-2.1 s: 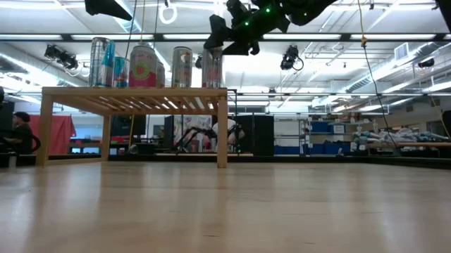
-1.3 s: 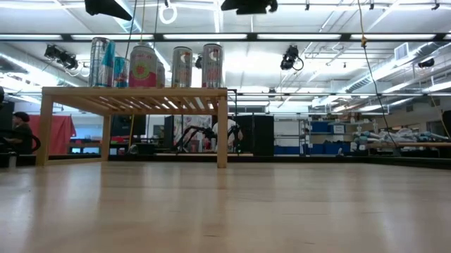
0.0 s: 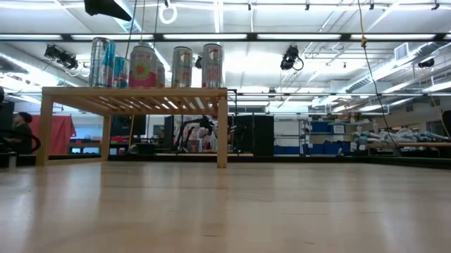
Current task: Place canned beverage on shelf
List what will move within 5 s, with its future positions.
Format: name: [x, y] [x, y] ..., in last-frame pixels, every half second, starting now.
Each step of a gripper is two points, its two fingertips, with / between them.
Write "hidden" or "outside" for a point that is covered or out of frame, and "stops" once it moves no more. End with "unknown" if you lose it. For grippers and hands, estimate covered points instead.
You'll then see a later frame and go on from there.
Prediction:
robot's left gripper: [131, 19]/outside [129, 21]/outside [112, 26]/outside [88, 12]/outside [31, 20]/outside outside outside outside outside outside outside

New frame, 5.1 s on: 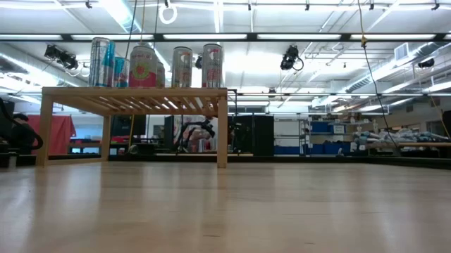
tall silver Celsius can: hidden hidden hidden hidden hidden [36, 34] [91, 22] [154, 14] [172, 13] [179, 13] [176, 13]

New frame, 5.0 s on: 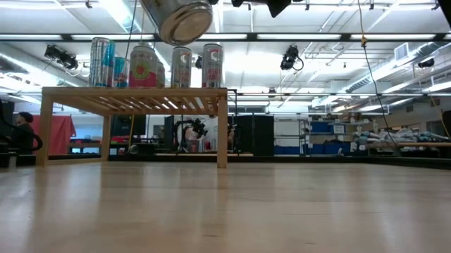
tall silver Celsius can: [176, 13] [171, 7] [161, 8] [161, 27] [170, 38] [179, 50] [183, 56] [181, 55] stops
robot's right gripper: outside outside outside [149, 11]/[162, 23] [160, 31]/[174, 40] [171, 46]/[182, 54] [174, 50]/[182, 57] [171, 49]/[182, 57] [168, 43]/[180, 53] stops

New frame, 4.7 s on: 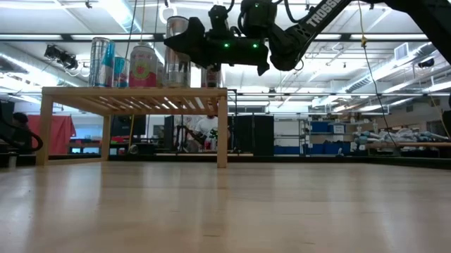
robot's right gripper: [167, 41]/[178, 52] [170, 44]/[183, 54] [170, 48]/[184, 57] [173, 41]/[185, 50] [177, 37]/[189, 47] [178, 38]/[190, 48] [176, 40]/[190, 49] [185, 36]/[198, 46] [185, 41]/[198, 50] stops

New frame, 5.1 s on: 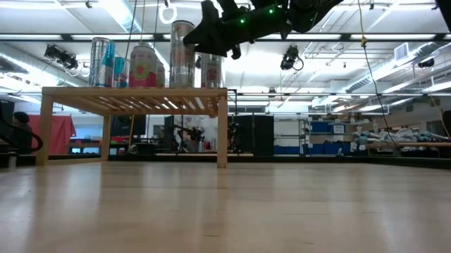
robot's right gripper: [185, 41]/[195, 50] [186, 44]/[197, 53] [188, 46]/[198, 55] [186, 41]/[195, 51] [187, 47]/[196, 56] [194, 51]/[202, 59] [198, 57]/[201, 60] [195, 70]/[195, 70] [196, 72]/[196, 72] [191, 78]/[191, 79] [189, 79]/[189, 79]

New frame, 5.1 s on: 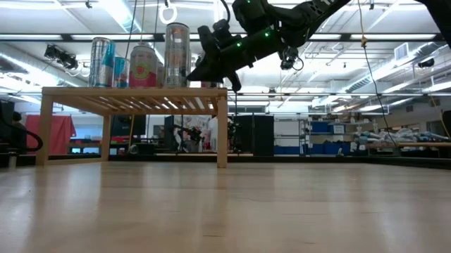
robot's right gripper: [189, 78]/[189, 79] [187, 72]/[187, 72] [183, 68]/[183, 69] [185, 63]/[186, 64] [177, 56]/[178, 56] [200, 22]/[200, 23] outside outside/[322, 1] outside outside outside

